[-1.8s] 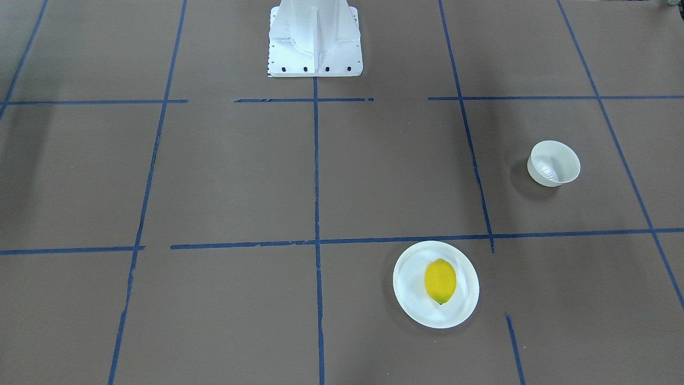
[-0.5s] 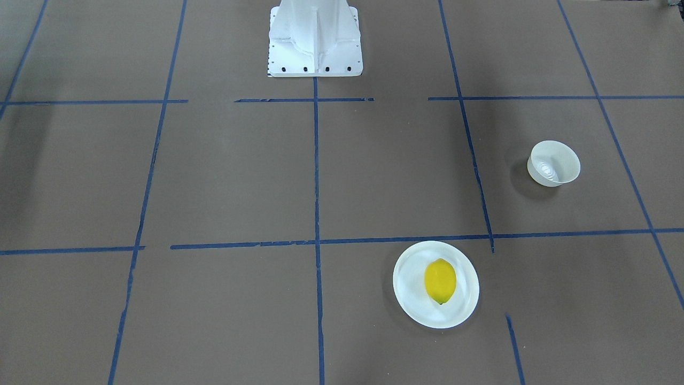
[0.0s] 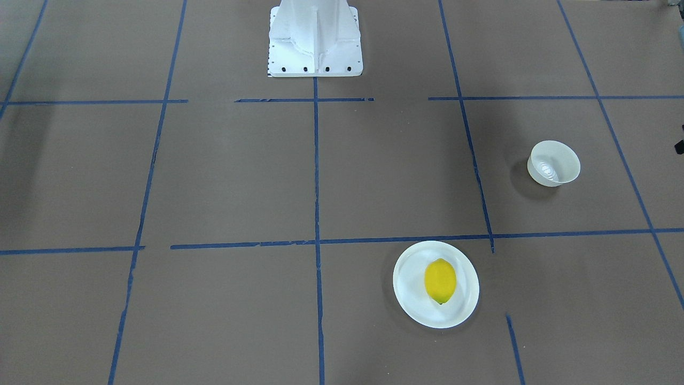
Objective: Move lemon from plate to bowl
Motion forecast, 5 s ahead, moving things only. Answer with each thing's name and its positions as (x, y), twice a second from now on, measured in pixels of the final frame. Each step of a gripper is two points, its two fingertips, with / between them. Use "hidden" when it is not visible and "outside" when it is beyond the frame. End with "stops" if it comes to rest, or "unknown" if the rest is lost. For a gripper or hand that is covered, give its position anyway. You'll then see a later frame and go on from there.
yellow lemon: (440, 281) (440, 281) (440, 281) (440, 281) (440, 281) (440, 281) (440, 281) (464, 269) (510, 245) (542, 211) (563, 171)
robot's left gripper: outside/(679, 150) (605, 213)/(566, 201) (519, 236)/(479, 220) (480, 270)/(439, 258) (467, 294)/(425, 284) (456, 290)/(417, 280) (454, 289)/(418, 280) (454, 290)/(427, 284) (506, 261)/(479, 255) (556, 211)/(531, 206) (575, 166)/(551, 161)

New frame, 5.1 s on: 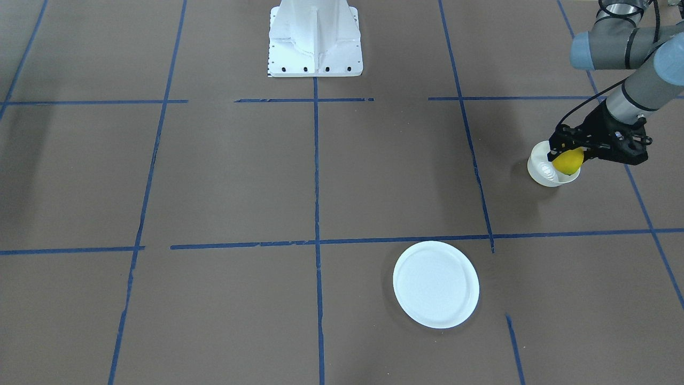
yellow lemon: (569, 159) (563, 161) (558, 163) stops
robot's left gripper: (571, 164)/(547, 160) (564, 167)/(541, 162) (565, 168)/(542, 164) (572, 167)/(540, 161) (606, 160)/(571, 152) outside/(666, 145) outside outside stops

